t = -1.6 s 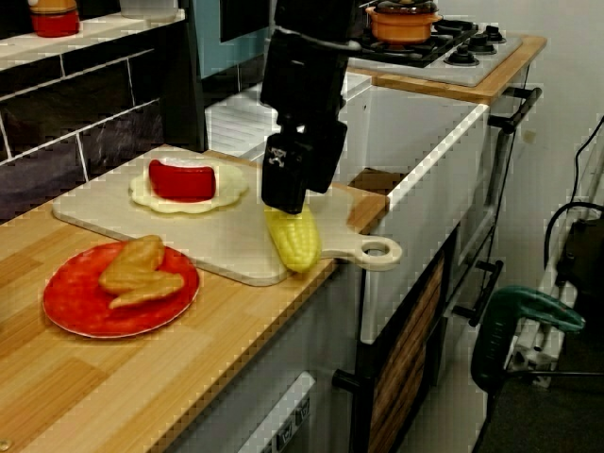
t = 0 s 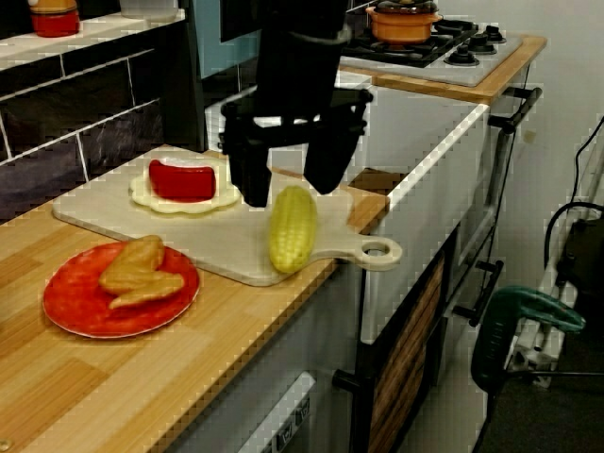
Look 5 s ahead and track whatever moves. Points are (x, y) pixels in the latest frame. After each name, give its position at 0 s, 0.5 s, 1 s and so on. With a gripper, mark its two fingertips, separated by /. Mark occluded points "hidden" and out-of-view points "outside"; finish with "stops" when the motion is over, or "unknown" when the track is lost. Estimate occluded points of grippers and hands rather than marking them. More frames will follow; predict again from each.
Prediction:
yellow corn cob: (293, 229) (295, 230) (298, 231) (297, 232) (284, 230) (273, 216) (274, 188) (289, 152) (303, 136) (318, 124) (332, 112)
red and white sushi piece: (182, 179) (182, 179) (182, 179) (180, 179) (171, 177) stops
beige cutting board: (212, 215) (212, 215) (212, 215) (210, 215) (201, 214) stops
pale yellow scalloped plate: (189, 186) (189, 186) (189, 186) (187, 186) (177, 184) stops
black robot gripper: (257, 204)/(322, 192) (262, 221)/(327, 207) (267, 238)/(332, 222) (268, 251)/(332, 234) (256, 253)/(311, 235) (247, 242)/(300, 222) (249, 215)/(302, 196) (265, 178)/(315, 161) (282, 160)/(329, 143) (300, 147)/(343, 129) (318, 134)/(358, 116)

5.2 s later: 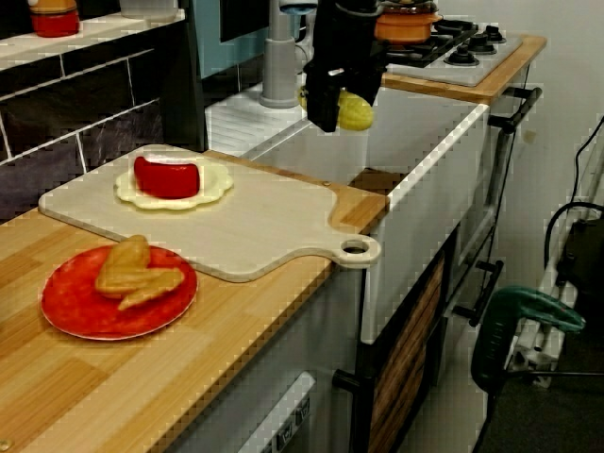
red and white sushi piece: (167, 176) (167, 176) (167, 176) (167, 176) (167, 176) (167, 176) (167, 176) (167, 176) (167, 176) (173, 178) (180, 181)
black robot gripper: (325, 129)/(363, 110) (301, 131)/(337, 113) (277, 132)/(311, 115) (231, 137)/(262, 121) (169, 144)/(198, 128) (148, 145)/(180, 128) (137, 150)/(172, 133) (143, 162)/(177, 145) (149, 175)/(182, 157) (161, 179)/(191, 159) (169, 181)/(198, 161)

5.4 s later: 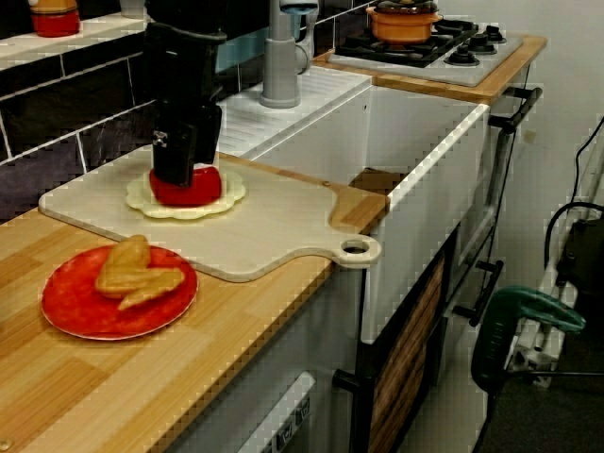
red and white sushi piece: (186, 184) (223, 191) (260, 197) (280, 207) (300, 216) stops
black robot gripper: (175, 183)/(203, 162) (212, 189)/(240, 169) (250, 194)/(277, 176) (267, 198)/(293, 182) (283, 202)/(309, 187) (235, 188)/(270, 172) (187, 175)/(231, 157) (163, 203)/(219, 187) (139, 231)/(207, 218) (125, 247)/(196, 234) (117, 254)/(187, 240)

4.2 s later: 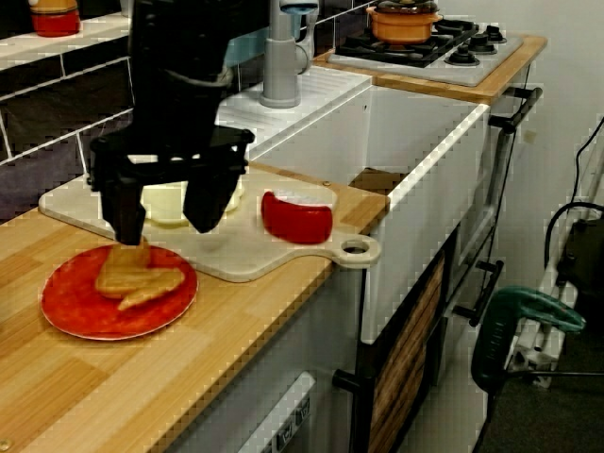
toy chicken wing: (136, 275) (136, 275) (136, 275) (136, 275) (137, 275) (138, 275) (136, 276) (135, 276) (134, 277) (135, 279) (139, 288)
black robot gripper: (129, 243)/(202, 230) (122, 250)/(193, 236) (114, 257)/(184, 242) (106, 264)/(175, 248) (96, 262)/(167, 245) (87, 261)/(159, 243) (82, 266)/(153, 248) (77, 272)/(147, 254) (74, 275)/(143, 256) (70, 276)/(138, 257) (68, 274)/(132, 255)

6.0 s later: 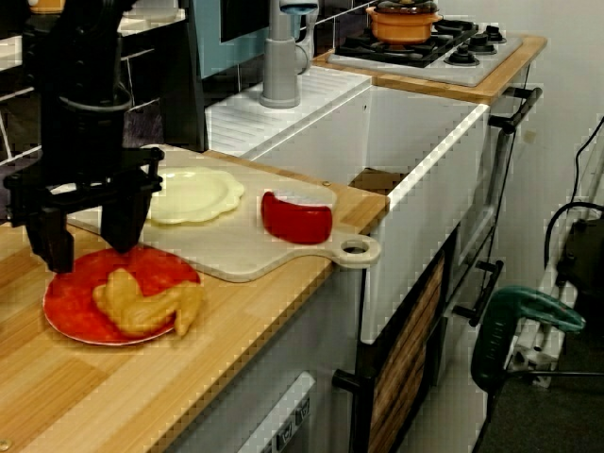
black robot gripper: (62, 271)/(122, 250) (72, 287)/(138, 264) (77, 298)/(147, 274) (74, 301)/(145, 276) (71, 305)/(143, 278) (71, 310)/(144, 282) (84, 322)/(154, 290) (82, 315)/(149, 285) (81, 312)/(147, 283) (84, 314)/(149, 285) (90, 320)/(154, 290)

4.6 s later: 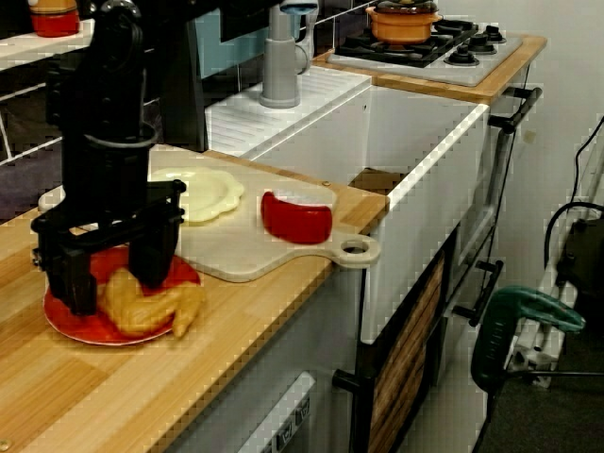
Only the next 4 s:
toy chicken wing: (147, 305) (149, 305) (149, 302) (147, 295) (150, 269) (156, 239) (173, 221) (195, 206) (221, 188)
black robot gripper: (84, 314)/(150, 286) (92, 322)/(155, 291) (95, 323)/(154, 291) (92, 315)/(144, 284) (97, 288)/(146, 259) (103, 256)/(152, 230) (124, 238)/(169, 212) (148, 222)/(191, 197) (176, 201)/(216, 180)

